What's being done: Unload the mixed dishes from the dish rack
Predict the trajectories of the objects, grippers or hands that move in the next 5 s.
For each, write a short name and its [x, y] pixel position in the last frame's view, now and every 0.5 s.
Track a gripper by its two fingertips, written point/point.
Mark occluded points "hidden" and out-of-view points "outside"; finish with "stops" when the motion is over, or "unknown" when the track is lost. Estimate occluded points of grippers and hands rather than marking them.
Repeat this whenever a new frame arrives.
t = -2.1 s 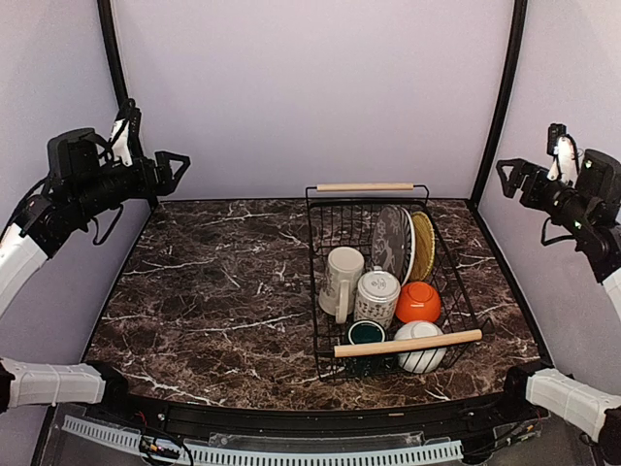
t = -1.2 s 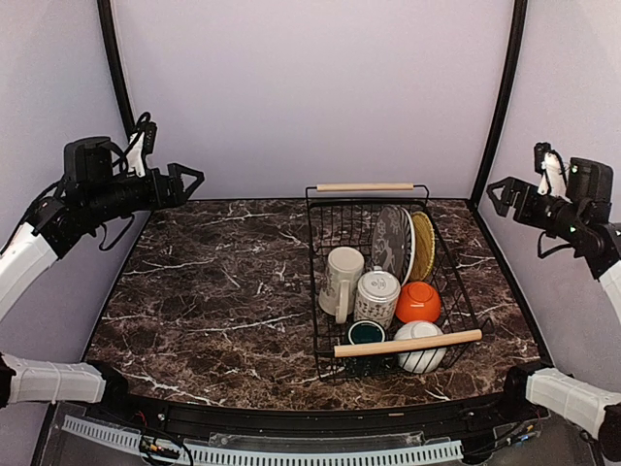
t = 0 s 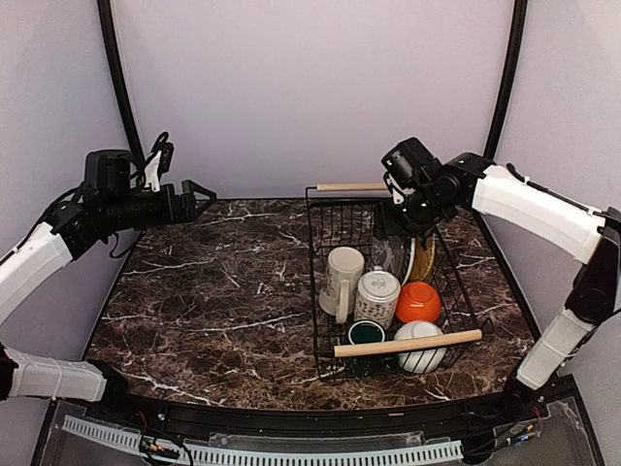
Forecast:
grey reindeer plate: [391, 247] [391, 247] [391, 247] [390, 248] [391, 243] [390, 204] [365, 192] [315, 186] [296, 186] [288, 192] [254, 211]
robot's left gripper: [187, 203]/[215, 197] [189, 209]/[217, 204] [190, 212]/[217, 208] [188, 213]/[215, 207] [187, 219]/[215, 211] [196, 223]/[222, 213] [234, 215]/[246, 197] [255, 208]/[267, 191] [257, 201]/[262, 193] [257, 198]/[258, 196] [219, 219]/[220, 217]
robot's right gripper: [375, 233]/[403, 231] [381, 236]/[402, 234] [393, 235]/[401, 234] [392, 233]/[394, 233] [394, 219]/[396, 218] [408, 186]/[410, 186] [388, 172]/[390, 172] [344, 180]/[345, 181] [329, 181]/[330, 182] [324, 182]/[328, 187] [338, 177]/[363, 193]

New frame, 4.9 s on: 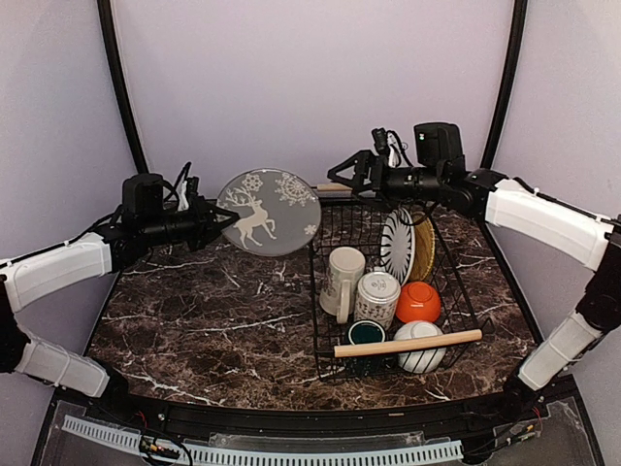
grey reindeer plate: [269, 213] [193, 206] [182, 219] [180, 232] [180, 238] stops
white plate with dark stripes: [398, 247] [398, 247] [398, 247] [398, 247] [398, 247] [398, 247] [398, 247] [397, 247] [396, 247] [401, 236] [407, 215]
robot's left gripper: [235, 218]/[236, 215] [166, 218]/[167, 215] [163, 237]/[164, 234] [162, 244]/[163, 242] [151, 261]/[163, 233] [135, 234]/[154, 208] [185, 186]/[206, 177] [206, 184]/[225, 183] [207, 185]/[226, 184] [207, 191]/[228, 188] [213, 197]/[233, 192]
robot's right gripper: [330, 174]/[352, 193] [373, 186]/[411, 192] [385, 197]/[424, 197] [383, 200]/[421, 200] [382, 202]/[420, 202] [383, 214]/[418, 213] [391, 236]/[419, 235] [397, 234]/[411, 234] [404, 235]/[408, 234] [405, 230]/[409, 229] [420, 201]/[424, 200]

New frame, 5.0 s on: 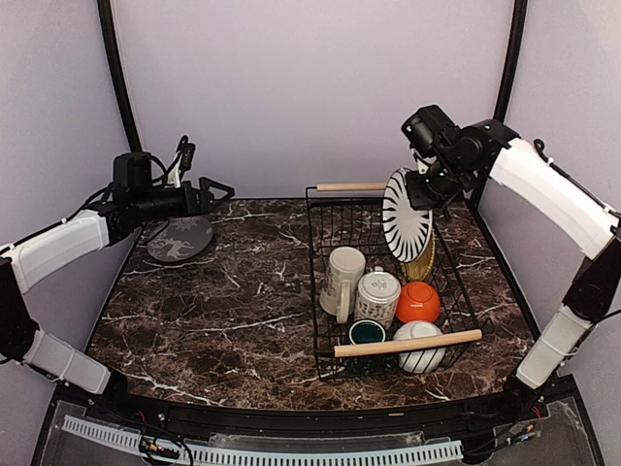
white plate with dark stripes: [407, 215] [363, 195] [321, 184] [288, 187] [280, 191] [241, 188] [184, 203] [181, 227] [176, 231] [174, 236] [173, 238]
robot's left gripper: [213, 197]/[233, 192] [239, 200]/[249, 191] [251, 207]/[259, 198] [256, 208]/[259, 202] [257, 205]/[257, 202] [231, 204]/[232, 201] [167, 216]/[169, 213] [163, 239]/[164, 236] [160, 243]/[163, 234] [145, 253]/[161, 232] [138, 257]/[158, 240]
robot's right gripper: [420, 201]/[424, 200] [400, 169]/[403, 170] [344, 183]/[346, 185] [312, 186]/[314, 189] [309, 189]/[312, 192] [312, 181]/[331, 202] [348, 159]/[374, 175] [361, 176]/[390, 189] [366, 178]/[395, 190] [367, 181]/[396, 193] [368, 183]/[398, 195]

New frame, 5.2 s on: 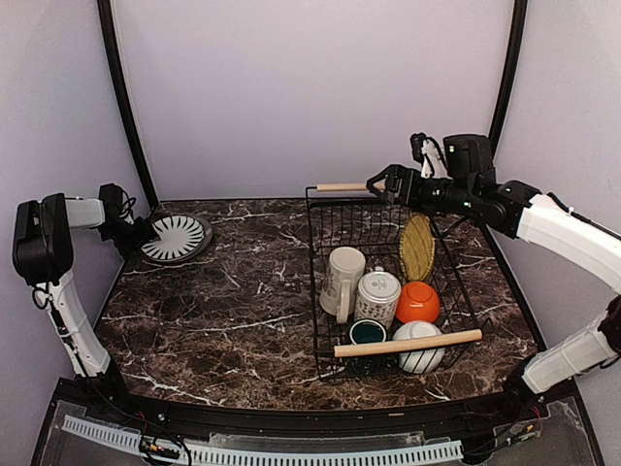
yellow woven plate: [417, 248] [417, 248] [417, 248] [417, 248] [416, 247] [415, 248] [414, 237] [390, 202] [344, 182] [300, 192] [288, 204]
robot's left gripper: [140, 254]/[159, 239] [145, 248]/[161, 237] [145, 240]/[168, 225] [176, 197]/[201, 187] [213, 198]/[236, 194] [216, 198]/[237, 195] [210, 196]/[234, 193] [217, 199]/[239, 195] [246, 202]/[253, 193] [261, 211]/[260, 197] [261, 207]/[261, 205]
robot's right gripper: [369, 184]/[399, 195] [369, 183]/[400, 194] [377, 198]/[412, 206] [413, 230]/[443, 231] [414, 231]/[430, 230] [414, 232]/[421, 232] [426, 228]/[429, 228] [430, 184]/[433, 185] [365, 171]/[366, 172] [326, 187]/[327, 188] [314, 195]/[315, 196]

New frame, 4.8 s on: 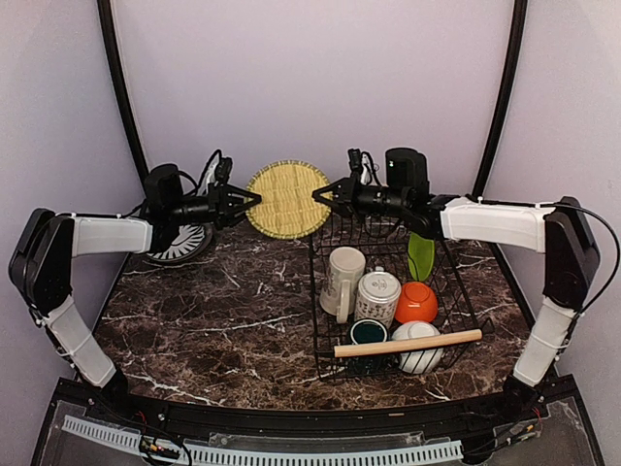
yellow woven plate: [288, 199] [275, 209] [215, 198] [173, 224] [174, 230] stops
robot's left gripper: [261, 207]/[260, 200] [258, 219]/[258, 217] [184, 205]/[185, 203] [155, 233]/[156, 231] [153, 239]/[155, 236] [140, 249]/[156, 228] [138, 226]/[158, 204] [176, 213]/[200, 199] [189, 210]/[213, 199] [191, 210]/[216, 199] [194, 210]/[218, 199]
robot's right gripper: [314, 195]/[315, 196] [318, 184]/[333, 197] [359, 173]/[383, 187] [370, 183]/[396, 194] [379, 185]/[405, 197] [380, 190]/[406, 201] [383, 212]/[413, 220] [401, 232]/[432, 233] [409, 238]/[436, 236] [414, 241]/[427, 238] [425, 237]/[428, 237]

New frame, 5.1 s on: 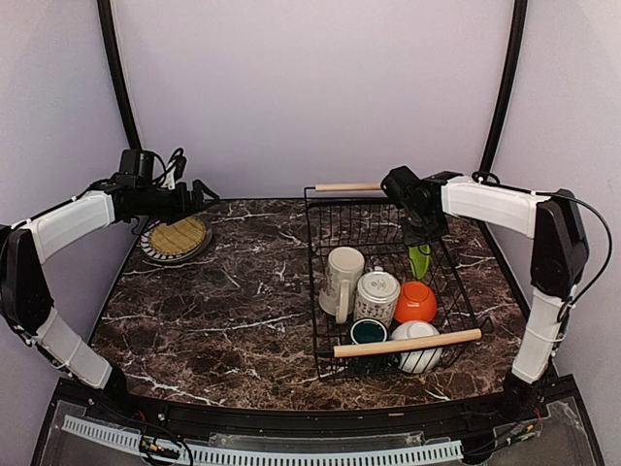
small lime green plate: [419, 249] [408, 218] [381, 205] [326, 201] [297, 208] [295, 213] [260, 189] [204, 205] [177, 223] [176, 229] [175, 234]
robot's left gripper: [194, 211]/[219, 200] [203, 209]/[225, 198] [241, 211]/[250, 198] [274, 220]/[274, 208] [279, 222]/[279, 215] [277, 228]/[278, 227] [240, 203]/[241, 201] [175, 215]/[177, 213] [165, 236]/[166, 234] [162, 242]/[168, 235] [144, 235]/[163, 219]
robot's right gripper: [425, 236]/[427, 235] [422, 204]/[425, 204] [403, 193]/[405, 194] [343, 195]/[345, 196] [315, 202]/[317, 203] [314, 201]/[325, 208] [337, 189]/[359, 198] [347, 202]/[371, 209] [354, 203]/[379, 209] [357, 207]/[382, 212] [359, 211]/[384, 216]

